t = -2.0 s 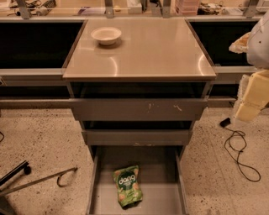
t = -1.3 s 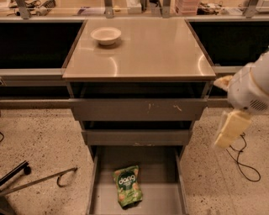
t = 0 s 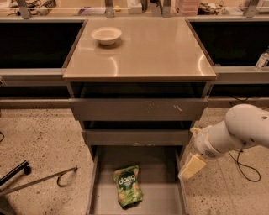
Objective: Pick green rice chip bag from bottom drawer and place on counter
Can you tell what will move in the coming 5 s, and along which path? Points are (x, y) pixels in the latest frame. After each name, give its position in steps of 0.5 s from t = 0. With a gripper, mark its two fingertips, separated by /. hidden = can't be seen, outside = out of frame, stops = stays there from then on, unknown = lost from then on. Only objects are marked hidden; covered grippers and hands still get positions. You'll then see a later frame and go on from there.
robot gripper: (191, 130)/(180, 177) (184, 137)/(175, 183) (174, 147)/(165, 189) (172, 151)/(165, 192) (170, 155)/(163, 195) (165, 159)/(157, 198) (158, 167)/(148, 201) (156, 169)/(145, 202) (148, 173)/(136, 204) (142, 177)/(129, 206) (139, 178)/(124, 207)

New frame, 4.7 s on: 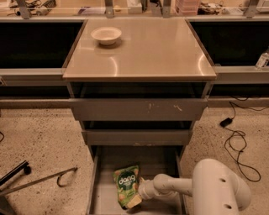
green rice chip bag: (128, 186) (128, 185) (128, 182) (130, 180) (133, 180) (136, 176) (138, 173) (135, 169) (128, 155) (121, 145) (120, 126)
robot gripper: (140, 178)/(127, 207) (139, 179)/(124, 205) (138, 180)/(124, 201) (137, 181)/(126, 198) (138, 180)/(128, 194) (142, 175)/(132, 192) (145, 172)/(135, 189) (143, 167)/(133, 186) (136, 153)/(127, 175) (131, 141)/(122, 165) (130, 121)/(122, 147)

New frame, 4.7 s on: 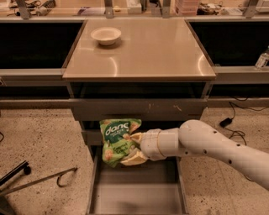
green rice chip bag: (119, 141) (120, 118) (121, 95) (121, 76) (122, 65) (125, 53) (136, 40) (148, 31) (155, 40) (157, 48) (155, 48)
robot gripper: (130, 137)/(121, 162) (130, 113)/(122, 139) (131, 88)/(124, 116) (131, 69)/(125, 98) (133, 57)/(126, 87) (135, 45)/(128, 74) (143, 33)/(135, 56) (154, 26)/(144, 44) (160, 35)/(150, 51) (162, 44)/(152, 59) (160, 44)/(150, 60)

